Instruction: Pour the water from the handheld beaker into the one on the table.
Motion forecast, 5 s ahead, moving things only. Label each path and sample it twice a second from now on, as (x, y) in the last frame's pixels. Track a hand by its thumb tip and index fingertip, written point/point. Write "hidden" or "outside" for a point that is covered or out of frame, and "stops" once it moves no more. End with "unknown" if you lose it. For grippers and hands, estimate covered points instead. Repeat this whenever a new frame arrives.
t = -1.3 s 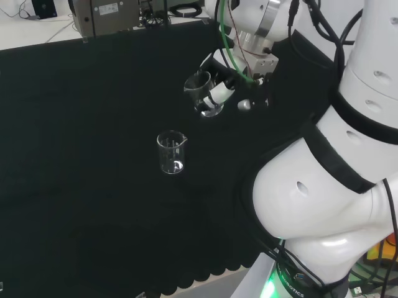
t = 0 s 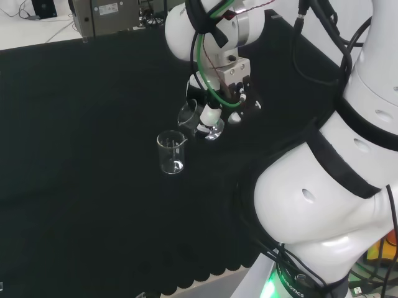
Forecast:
clear glass beaker with water: (200, 121) (198, 124) (199, 127) (188, 118) (180, 109) (201, 120) (200, 124) (195, 123) (190, 122) hidden hidden
white and black robot hand: (200, 135)/(194, 103) (198, 138)/(193, 106) (200, 140)/(193, 108) (188, 134)/(182, 101) (181, 125)/(175, 92) (201, 136)/(193, 104) (198, 139)/(192, 107) (193, 138)/(187, 107) (190, 138)/(184, 106) (187, 138)/(182, 106) (186, 138)/(181, 106)

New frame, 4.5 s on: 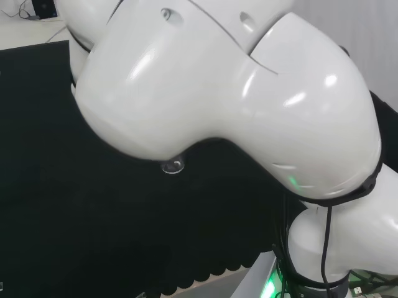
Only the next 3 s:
white and black robot hand: (187, 138)/(182, 106) (186, 138)/(181, 106) (185, 138)/(180, 106) (184, 138)/(179, 106) (184, 137)/(179, 105) (185, 130)/(180, 99) (192, 110)/(187, 78)

